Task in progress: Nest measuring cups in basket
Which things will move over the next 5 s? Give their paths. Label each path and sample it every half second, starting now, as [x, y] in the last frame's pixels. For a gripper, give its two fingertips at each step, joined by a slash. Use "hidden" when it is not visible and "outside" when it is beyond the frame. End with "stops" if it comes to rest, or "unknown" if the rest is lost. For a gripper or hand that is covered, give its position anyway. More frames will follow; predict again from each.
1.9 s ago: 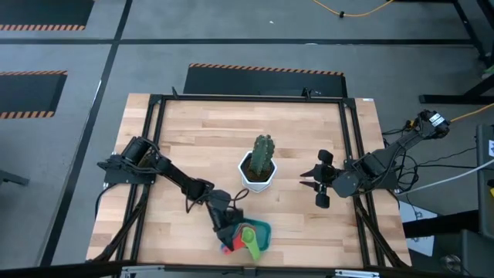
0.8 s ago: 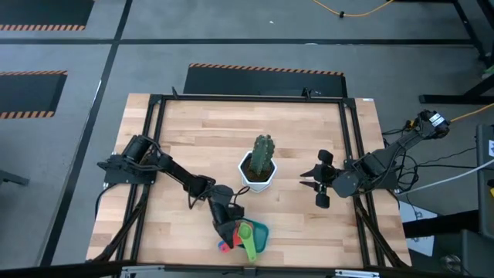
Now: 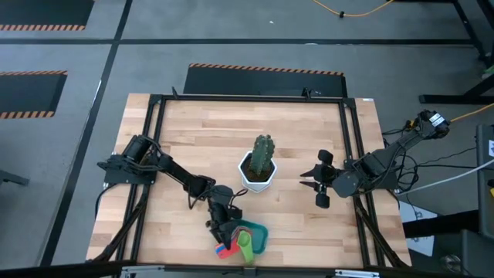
robot's left gripper: [224, 249]/[229, 250] [228, 243]/[233, 244] [224, 244]/[230, 245] [223, 241]/[228, 242] [221, 242]/[227, 243] [221, 243]/[226, 244] [221, 243]/[224, 243] [232, 228]/[226, 232] [241, 173]/[237, 184] [204, 150]/[200, 163] [186, 146]/[185, 158]

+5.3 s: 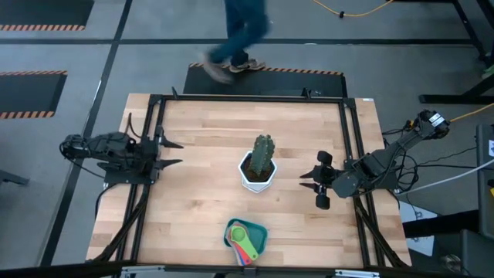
robot's left gripper: [184, 149]/[183, 160] [189, 152]/[188, 164] [196, 152]/[196, 163] stops
robot's right gripper: [300, 183]/[301, 178] [300, 184]/[300, 178] [300, 183]/[300, 178] [300, 183]/[300, 178] [304, 179]/[304, 173] [327, 162]/[326, 156] [328, 159]/[327, 153] [314, 153]/[315, 147] [309, 156]/[310, 150] stops

